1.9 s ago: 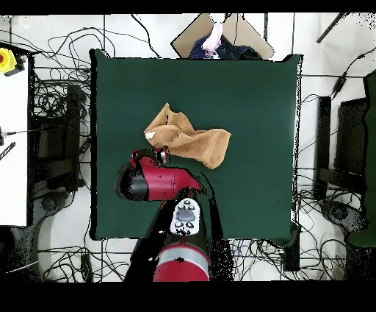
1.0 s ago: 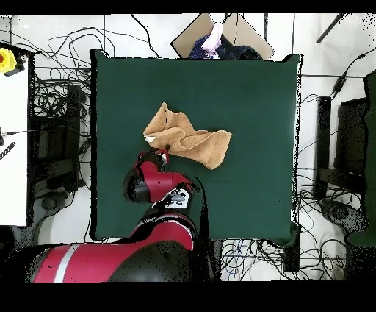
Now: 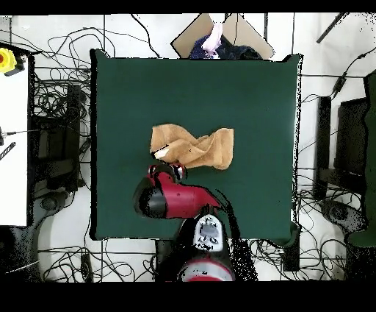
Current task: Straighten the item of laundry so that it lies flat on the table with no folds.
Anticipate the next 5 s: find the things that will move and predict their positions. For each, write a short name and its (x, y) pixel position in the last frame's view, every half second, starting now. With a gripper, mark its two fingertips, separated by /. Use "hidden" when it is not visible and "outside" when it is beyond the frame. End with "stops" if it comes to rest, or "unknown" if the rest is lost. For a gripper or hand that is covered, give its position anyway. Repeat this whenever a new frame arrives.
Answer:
tan towel: (193, 148) (190, 197) (182, 230) (180, 233) (188, 214) (192, 202) (193, 192) (176, 184) (153, 184) (140, 187) (140, 185)
gripper: (174, 163)/(174, 163) (185, 209)/(185, 209) (179, 246)/(179, 246) (178, 252)/(178, 252) (190, 200)/(190, 200) (182, 179)/(182, 179) (177, 168)/(177, 168) (161, 168)/(161, 168) (122, 173)/(122, 173) (108, 175)/(110, 174) (111, 172)/(121, 170)

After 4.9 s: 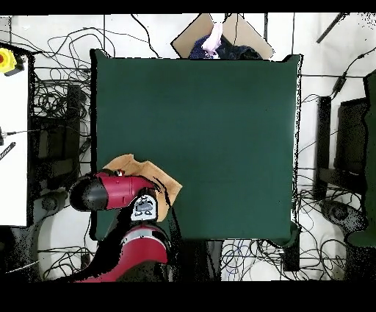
gripper: (109, 172)/(119, 171) (118, 170)/(130, 169) (132, 160)/(144, 160) (154, 162)/(165, 161) (167, 176)/(177, 174) (171, 180)/(180, 179) (171, 180)/(180, 179) (170, 181)/(180, 180) (166, 186)/(175, 185) (158, 196)/(168, 195) (158, 196)/(167, 195)

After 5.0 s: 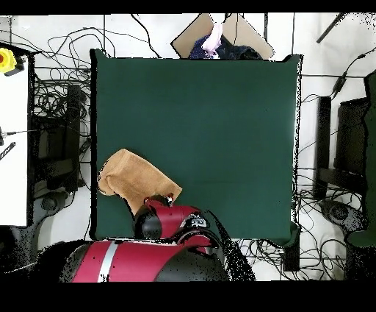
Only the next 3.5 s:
tan towel: (139, 185) (138, 185) (138, 185) (140, 186) (153, 181) (170, 174) (179, 169) (183, 165)
gripper: (158, 196)/(167, 195) (159, 196)/(166, 195) (162, 195)/(162, 195) (164, 193)/(164, 193) (183, 184)/(183, 184) (206, 172)/(206, 172) (218, 159)/(218, 159) (221, 156)/(221, 156)

